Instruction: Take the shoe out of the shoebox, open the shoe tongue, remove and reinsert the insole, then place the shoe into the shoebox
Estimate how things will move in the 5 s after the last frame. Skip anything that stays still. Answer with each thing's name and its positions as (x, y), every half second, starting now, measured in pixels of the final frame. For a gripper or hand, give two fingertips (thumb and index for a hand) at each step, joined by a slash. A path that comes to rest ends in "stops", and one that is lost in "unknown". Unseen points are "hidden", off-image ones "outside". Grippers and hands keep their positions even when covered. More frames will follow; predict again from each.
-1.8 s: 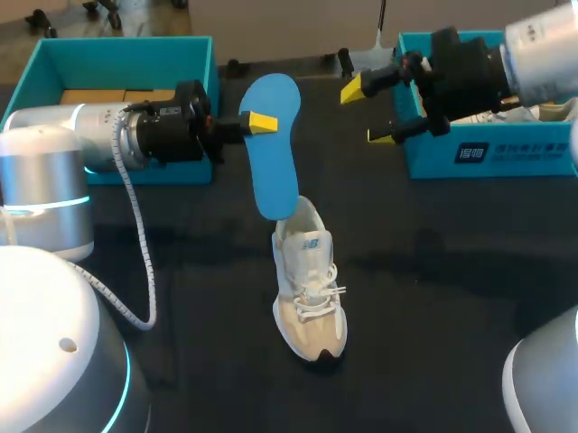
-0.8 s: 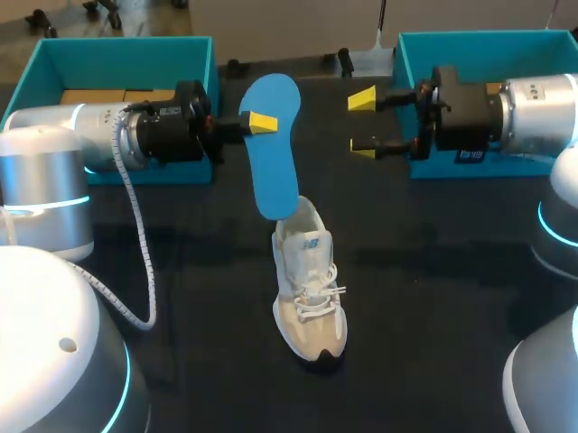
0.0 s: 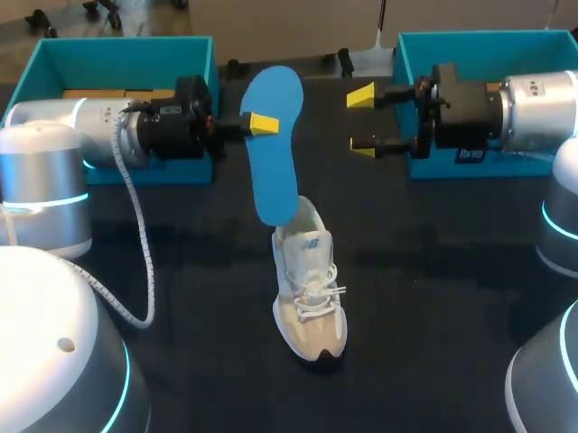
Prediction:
blue and black insole: (273, 143) (270, 112) (264, 88) (266, 76) (268, 75) (266, 75) (259, 95) (259, 105) (264, 105) (269, 108) (271, 114)
robot's left gripper: (279, 128)/(278, 126) (274, 109)/(273, 109) (269, 96)/(268, 97) (276, 97)/(276, 99) (277, 91)/(277, 94) (276, 92)/(276, 95) (269, 103)/(269, 106) (272, 96)/(271, 99) (273, 96)/(273, 98) (272, 102)/(272, 103) (272, 104)/(273, 106)

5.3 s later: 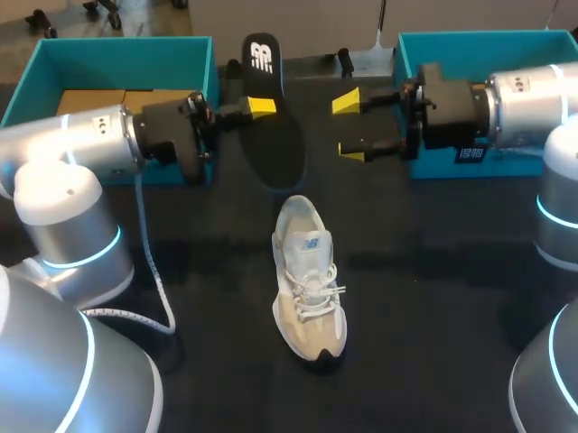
blue and black insole: (272, 115) (285, 119) (297, 120) (306, 119) (310, 117) (315, 119) (326, 107) (332, 97) (328, 97) (328, 97) (323, 107)
robot's left gripper: (275, 108)/(276, 110) (290, 112)/(290, 114) (302, 110)/(303, 112) (310, 109)/(310, 111) (311, 111)/(311, 113) (301, 94)/(300, 124) (271, 103)/(269, 151) (261, 119)/(262, 172) (262, 119)/(262, 173) (260, 124)/(258, 177) (258, 151)/(248, 203)
robot's right gripper: (331, 111)/(338, 148) (311, 115)/(319, 150) (304, 127)/(307, 141) (298, 131)/(300, 140) (298, 134)/(299, 136) (304, 131)/(304, 133) (321, 123)/(321, 124) (325, 125)/(325, 126) (319, 119)/(319, 119) (320, 120)/(319, 120) (314, 129)/(314, 129)

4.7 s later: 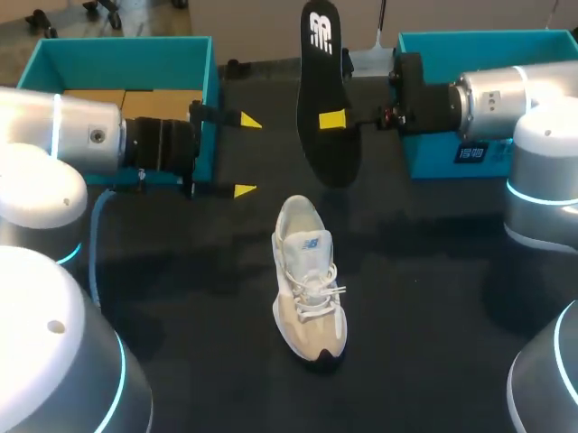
blue and black insole: (328, 97) (320, 113) (316, 120) (311, 123) (304, 129) (296, 136) (294, 144) (295, 153) (293, 162) (296, 168) (295, 181)
robot's left gripper: (258, 131)/(254, 184) (256, 166)/(244, 215) (252, 187)/(238, 234) (254, 203)/(244, 249) (256, 210)/(248, 255) (261, 207)/(258, 250) (263, 208)/(262, 250) (265, 205)/(268, 246) stops
robot's right gripper: (319, 123)/(319, 124) (311, 138)/(311, 138) (306, 145)/(306, 145) (306, 151)/(306, 151) (295, 161)/(295, 160) (287, 165)/(287, 165) (290, 173)/(290, 173) (289, 182)/(289, 182) (286, 188)/(286, 188) (290, 193)/(290, 193) (287, 206)/(287, 205)

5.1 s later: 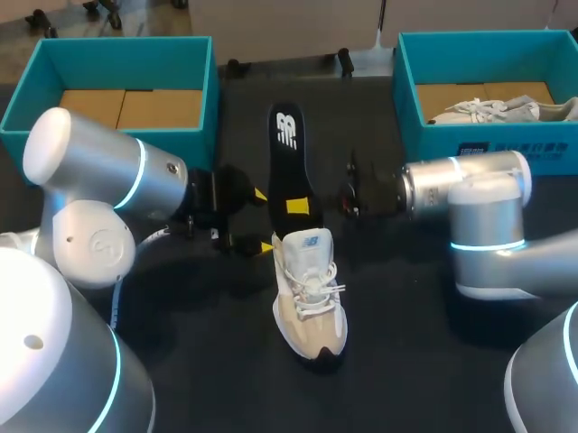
blue and black insole: (294, 184) (298, 198) (301, 206) (299, 204) (298, 202) (300, 209) (303, 218) (302, 220) (301, 226) (301, 235) (301, 236)
robot's right gripper: (287, 208)/(287, 208) (291, 222)/(291, 222) (296, 228)/(296, 228) (294, 226)/(294, 224) (292, 219)/(292, 215) (293, 230)/(294, 229) (297, 238)/(297, 236) (293, 220)/(294, 219) (296, 232)/(296, 232) (294, 239)/(294, 239) (291, 230)/(291, 229)

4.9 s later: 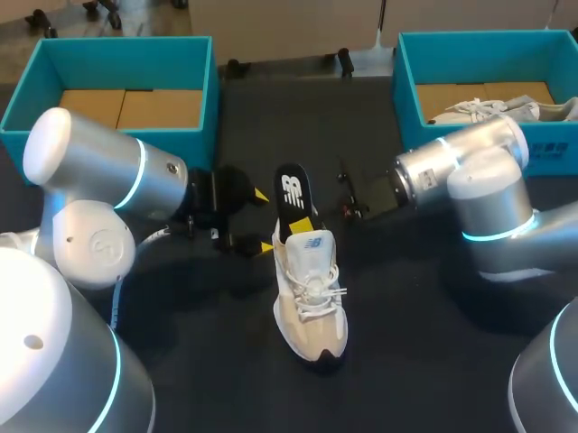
blue and black insole: (301, 235) (302, 240) (302, 246) (304, 250) (305, 253) (305, 255) (306, 259) (306, 260) (306, 263) stops
hand on the left: outside outside outside outside outside (266, 87)/(258, 92) (269, 86)/(260, 90) (275, 84)/(265, 88) (281, 84)/(272, 90) (281, 90)/(273, 95) (277, 81)/(270, 86)
robot's right gripper: (292, 232)/(292, 231) (294, 231)/(295, 231) (298, 246)/(298, 246) (295, 249)/(296, 249) (296, 237)/(297, 236) (298, 251)/(298, 251) (296, 252)/(299, 252) (298, 238)/(301, 237) (302, 244)/(302, 244) (298, 250)/(300, 250) (294, 243)/(298, 242)

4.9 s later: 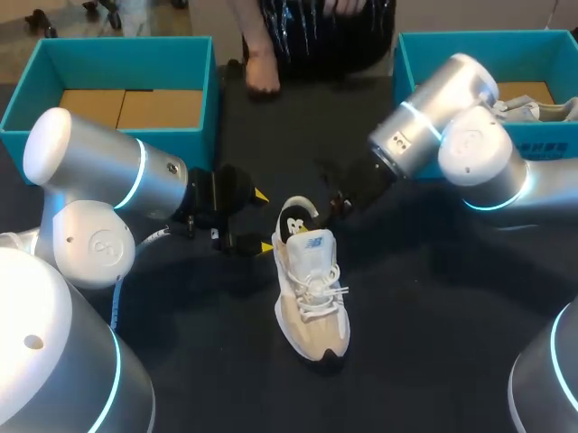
hand on the left: (278, 88)/(271, 92) (272, 55)/(265, 62) (253, 37)/(245, 44) (225, 30)/(215, 35) outside outside outside outside outside outside outside
robot's left gripper: (264, 206)/(270, 247) (264, 206)/(270, 247) (264, 206)/(270, 247) (264, 206)/(270, 247) (252, 181)/(255, 225) (211, 158)/(206, 203) (162, 130)/(150, 175) (149, 130)/(137, 175) stops
robot's right gripper: (295, 246)/(299, 246) (290, 233)/(295, 231) (289, 214)/(294, 210) (300, 192)/(306, 188) (311, 189)/(311, 189) (310, 194)/(310, 194) (311, 192)/(311, 192) (306, 215)/(306, 215) (311, 219)/(311, 219) (313, 216)/(313, 216) (308, 239)/(308, 239)

